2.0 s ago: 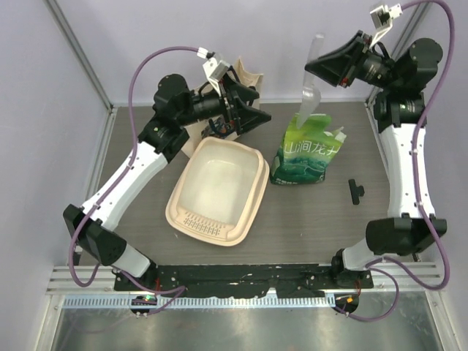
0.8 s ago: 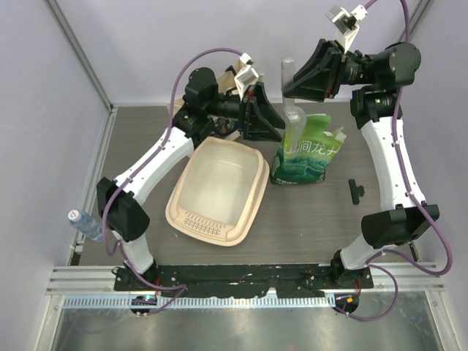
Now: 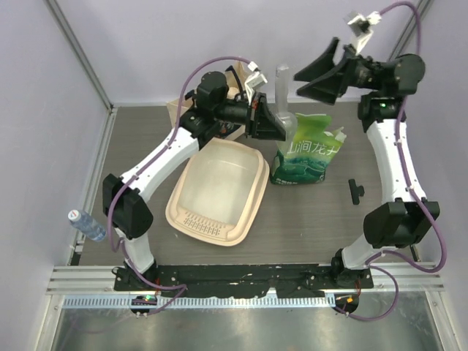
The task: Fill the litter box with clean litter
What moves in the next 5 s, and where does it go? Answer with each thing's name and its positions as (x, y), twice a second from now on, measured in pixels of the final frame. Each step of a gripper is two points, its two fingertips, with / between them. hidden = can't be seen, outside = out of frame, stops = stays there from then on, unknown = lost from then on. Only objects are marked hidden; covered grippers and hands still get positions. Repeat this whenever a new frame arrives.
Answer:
clear plastic scoop: (284, 114) (263, 137) (249, 140) (269, 123) (280, 113) (280, 114) (279, 115) (279, 115) (280, 115) (344, 90) (384, 92)
robot's left gripper: (286, 136)/(286, 136) (248, 148)/(248, 148) (229, 142)/(229, 143) (261, 136)/(261, 136) (273, 132)/(273, 132) (271, 134)/(271, 134) (271, 134)/(271, 134) (271, 134)/(271, 134) (272, 135)/(272, 135) (265, 112)/(279, 125) (305, 95)/(314, 115)
robot's right gripper: (299, 90)/(296, 76) (327, 82)/(349, 74) (305, 147)/(319, 142) (309, 98)/(322, 91) (290, 85)/(300, 83) (285, 91)/(292, 90) (279, 97)/(285, 96) (278, 97)/(285, 95) (278, 97)/(282, 95) (352, 68)/(356, 69) (398, 69)/(403, 71)

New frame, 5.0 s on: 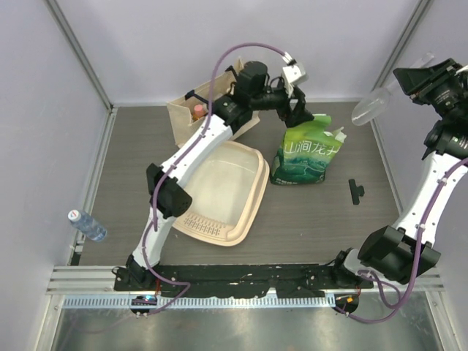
clear plastic scoop: (388, 92) (380, 112) (367, 109) (354, 109) (348, 116) (338, 125) (336, 137) hidden hidden hidden hidden
robot's left gripper: (306, 98)/(315, 118) (314, 121)/(314, 121) (313, 122)/(313, 122) (313, 122)/(313, 122) (313, 121)/(313, 121) (313, 121)/(313, 121) (313, 122)/(313, 122) (314, 123)/(314, 123) (315, 125)/(315, 125) (311, 122)/(311, 122) (318, 126)/(318, 126)
robot's right gripper: (398, 71)/(402, 73) (387, 91)/(392, 92) (356, 87)/(361, 87) (355, 89)/(361, 89) (350, 98)/(356, 98) (334, 113)/(339, 112) (340, 120)/(346, 120) (335, 138)/(342, 140) (328, 141)/(332, 144) (322, 137)/(327, 139) (329, 136)/(336, 135)

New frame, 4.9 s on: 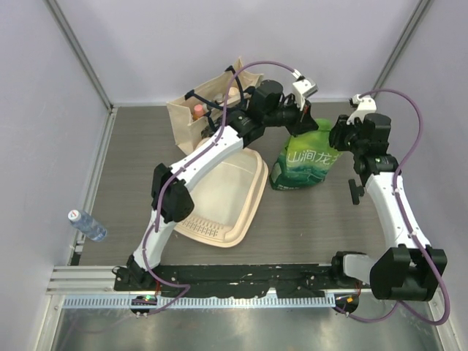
clear plastic scoop: hidden (324, 143) (326, 149) (333, 153) (339, 148) (345, 143) (351, 138) (355, 134) (360, 129) (358, 125) (351, 123)
green litter bag: (304, 156) (301, 159) (302, 165) (305, 166) (309, 164) (314, 163) (317, 162) (320, 160) (305, 152) (298, 149) (298, 150)
robot's left gripper: (319, 126)/(319, 126) (310, 127)/(310, 127) (307, 136)/(307, 136) (309, 135)/(309, 135) (311, 133)/(311, 133) (312, 132)/(312, 132) (313, 131)/(313, 131) (313, 130)/(313, 130) (299, 121)/(299, 121) (292, 117)/(292, 117) (291, 110)/(294, 114)
robot's right gripper: (329, 134)/(336, 134) (320, 141)/(326, 142) (326, 151)/(329, 153) (340, 147)/(341, 151) (352, 142)/(353, 147) (360, 136)/(361, 140) (367, 127)/(368, 132) (372, 120)/(372, 125) (390, 110)/(390, 115) (384, 120)/(382, 124) (381, 115)/(378, 120)

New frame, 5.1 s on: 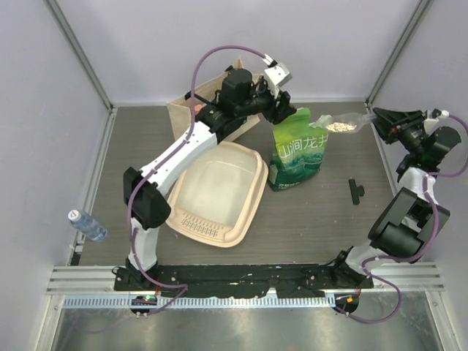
clear plastic scoop: (349, 122) (329, 123) (295, 137) (266, 145) (246, 157) (248, 152) (270, 117) (346, 90) (351, 96) (337, 107) (334, 117)
robot's left gripper: (288, 98)/(296, 110) (264, 75)/(280, 94) (218, 74)/(241, 93) (194, 84)/(218, 102) (186, 87)/(210, 103) (188, 87)/(212, 103) (213, 83)/(233, 100) (285, 104)/(297, 121) (294, 126)/(294, 126) (298, 131)/(298, 131) (304, 136)/(304, 136)
robot's right gripper: (374, 110)/(372, 115) (343, 107)/(341, 112) (306, 117)/(306, 120) (271, 122)/(273, 125) (243, 133)/(247, 133) (240, 145)/(244, 142) (277, 87)/(283, 84) (376, 64)/(383, 65) (354, 81)/(359, 81) (338, 91)/(343, 89) (326, 116)/(331, 114)

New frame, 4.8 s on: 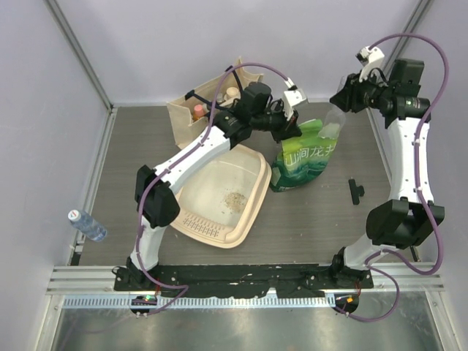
clear plastic scoop: (336, 113) (331, 124) (327, 134) (325, 137) (309, 139) (315, 144) (322, 150) (329, 152) (334, 146) (337, 142) (339, 140)
green litter bag: (303, 156) (302, 158) (301, 159) (301, 160) (294, 162) (296, 164) (298, 167) (300, 168) (301, 167) stops
robot's left gripper: (303, 134)/(303, 134) (304, 138)/(304, 138) (304, 138)/(304, 138) (302, 138)/(302, 138) (297, 139)/(297, 139) (299, 145)/(299, 145) (302, 143)/(302, 143) (304, 140)/(304, 140) (304, 138)/(304, 138) stops
robot's right gripper: (333, 100)/(338, 98) (323, 129)/(328, 128) (324, 134)/(329, 132) (321, 138)/(326, 138) (302, 141)/(307, 139) (312, 155)/(314, 158) (329, 148)/(329, 152) (342, 141)/(342, 145) (347, 135)/(346, 139) (352, 130)/(351, 134) (355, 125)/(355, 130)

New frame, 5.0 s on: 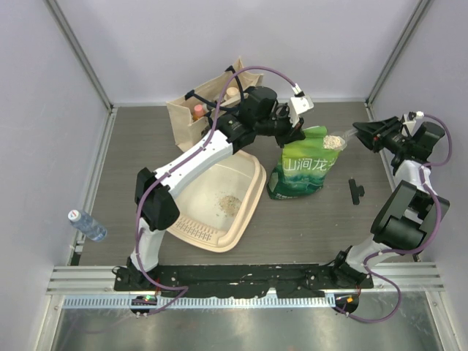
clear plastic scoop: (339, 140) (341, 138) (346, 135) (348, 132) (350, 129) (353, 124) (350, 113) (330, 102) (298, 104) (261, 123) (240, 150)
robot's left gripper: (304, 136)/(304, 136) (304, 136)/(304, 136) (302, 135)/(303, 135) (301, 136)/(301, 136) (299, 136)/(299, 136) (294, 122)/(300, 139) (279, 105)/(290, 129) (255, 97)/(270, 122) (232, 89)/(251, 113) (224, 87)/(244, 111) (199, 84)/(224, 106)
robot's right gripper: (356, 125)/(355, 130) (359, 125)/(359, 129) (367, 122)/(366, 126) (370, 119)/(369, 124) (373, 117)/(370, 121) (375, 113)/(373, 118) (373, 100)/(370, 104) (350, 86)/(348, 91) (314, 84)/(313, 89) (268, 99)/(269, 103) (241, 128)/(244, 131)

